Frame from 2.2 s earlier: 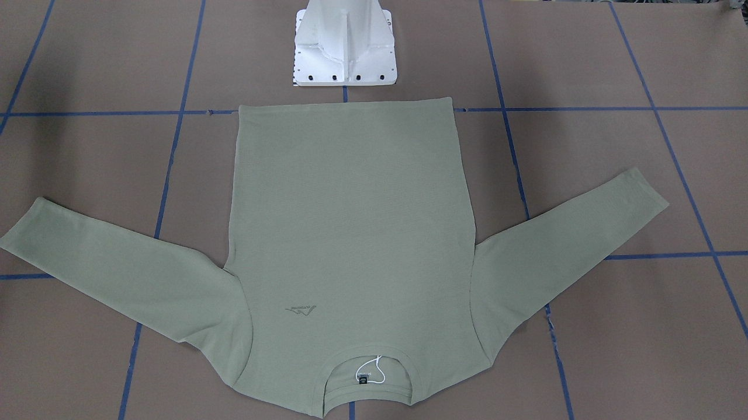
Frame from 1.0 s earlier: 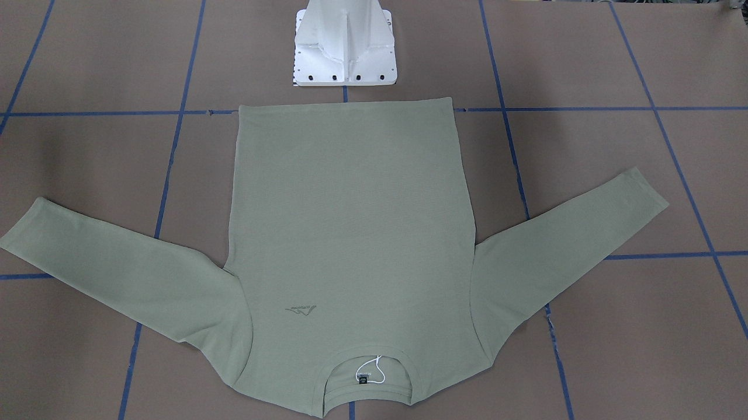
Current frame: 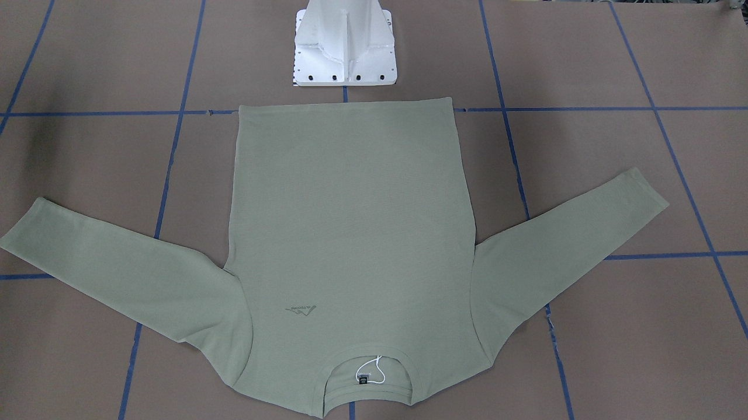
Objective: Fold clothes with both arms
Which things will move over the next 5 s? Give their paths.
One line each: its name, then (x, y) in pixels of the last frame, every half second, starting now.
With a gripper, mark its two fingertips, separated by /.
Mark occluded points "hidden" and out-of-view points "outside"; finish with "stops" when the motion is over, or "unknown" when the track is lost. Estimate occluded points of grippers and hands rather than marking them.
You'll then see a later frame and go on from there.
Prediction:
robot's right gripper: outside outside outside (9, 246)/outside (21, 240)/outside (25, 238)/outside (23, 239)/outside (20, 240)/outside (17, 243)/(5, 243) (11, 241)/(9, 241) (14, 224)/(11, 224)

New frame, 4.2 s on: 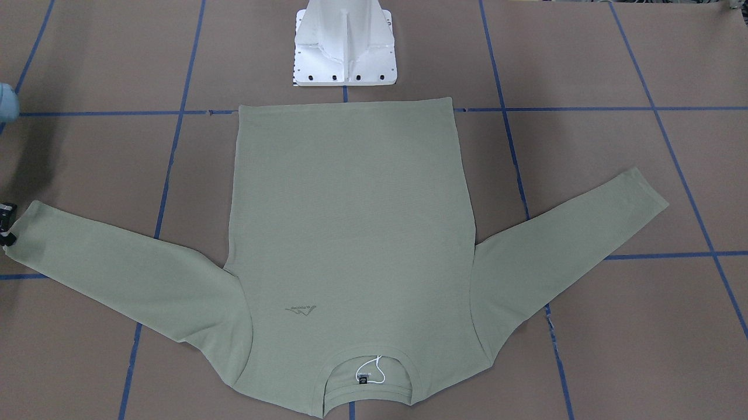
green long-sleeved shirt: (346, 257) (347, 257) (348, 257) (357, 256) (370, 255) (375, 254) stops
robot's left gripper: outside outside outside outside outside outside outside outside outside outside/(739, 166) (721, 182)/(676, 167)
robot's right gripper: (14, 243)/(10, 243) (9, 238)/(7, 238) (18, 220)/(15, 220) (83, 225)/(80, 224) (234, 268)/(231, 267) (370, 275)/(367, 274) (430, 271)/(428, 270) (472, 274)/(449, 267) (472, 297)/(412, 280) (341, 309)/(274, 303) (109, 269)/(36, 281)

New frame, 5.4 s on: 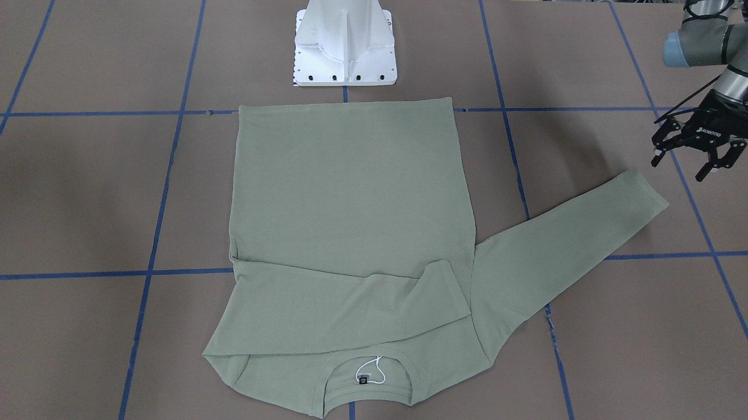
green long-sleeved shirt: (380, 252) (380, 252) (380, 252) (380, 252) (380, 252) (380, 252) (376, 253) (370, 254) (363, 254) (356, 254) (353, 254)
robot's left gripper: (695, 181)/(653, 167) (667, 184)/(629, 169) (655, 182)/(622, 169) (651, 181)/(621, 169) (640, 179)/(630, 175) (632, 177)/(631, 176) (634, 203)/(633, 202) (602, 259)/(601, 259) (458, 278)/(457, 277) (329, 261)/(328, 261) (276, 250)/(275, 249)

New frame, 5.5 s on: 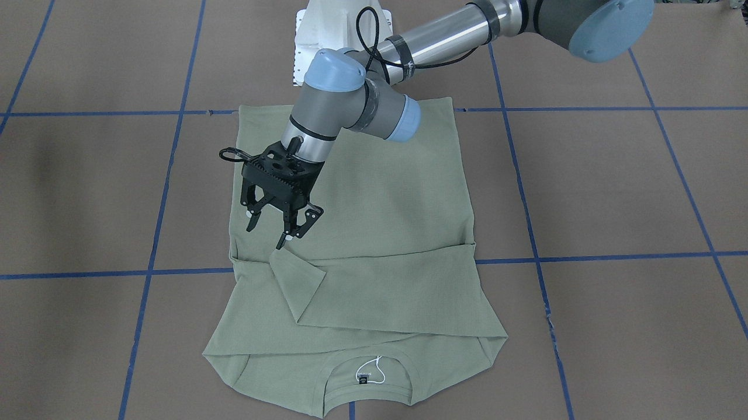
robot's left gripper: (278, 246)/(253, 230) (321, 249)/(280, 222) (460, 249)/(414, 220) (543, 227)/(495, 195) (581, 204)/(535, 173) stops
robot's right gripper: outside outside (103, 233)/(37, 242) (252, 260)/(197, 266) (313, 267)/(273, 269) (326, 268)/(303, 268) (326, 270)/(309, 270) (328, 270)/(312, 270) (330, 272)/(314, 272) (328, 272)/(315, 272) (324, 273)/(313, 273)

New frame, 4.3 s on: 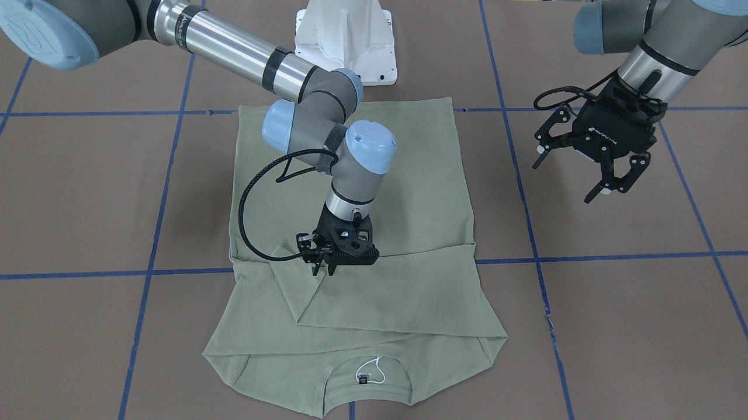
robot's left gripper: (584, 200)/(538, 169) (584, 200)/(537, 169) (584, 200)/(537, 169) (583, 200)/(536, 169) (582, 200)/(535, 169) (582, 199)/(535, 169) (583, 189)/(534, 163) (544, 146)/(500, 131) (488, 117)/(453, 108) (469, 104)/(438, 100) (468, 107)/(439, 103)
robot's right gripper: (330, 272)/(315, 272) (325, 273)/(313, 273) (318, 274)/(318, 274) (302, 286)/(302, 286) (247, 302)/(247, 302) (238, 306)/(234, 306) (265, 283)/(224, 286) (242, 174)/(194, 175) (259, 104)/(220, 101) (279, 90)/(245, 90) (257, 106)/(226, 106)

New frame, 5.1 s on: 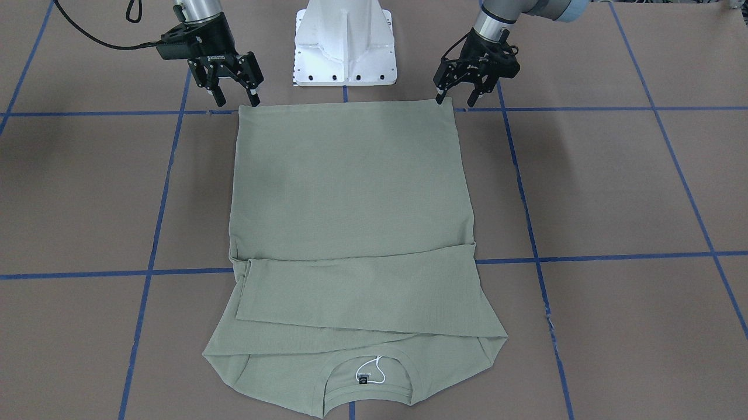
robot's left gripper: (468, 107)/(439, 104) (459, 111)/(433, 109) (456, 111)/(430, 109) (452, 107)/(427, 104) (444, 107)/(432, 105) (443, 106)/(442, 105) (445, 85)/(444, 85) (444, 81)/(444, 81) (441, 80)/(441, 80) stops
robot's right gripper: (254, 108)/(222, 107) (254, 107)/(221, 107) (255, 106)/(222, 106) (255, 106)/(222, 106) (255, 106)/(222, 106) (255, 106)/(222, 106) (240, 111)/(208, 109) (234, 114)/(209, 110) (251, 116)/(226, 110) stops

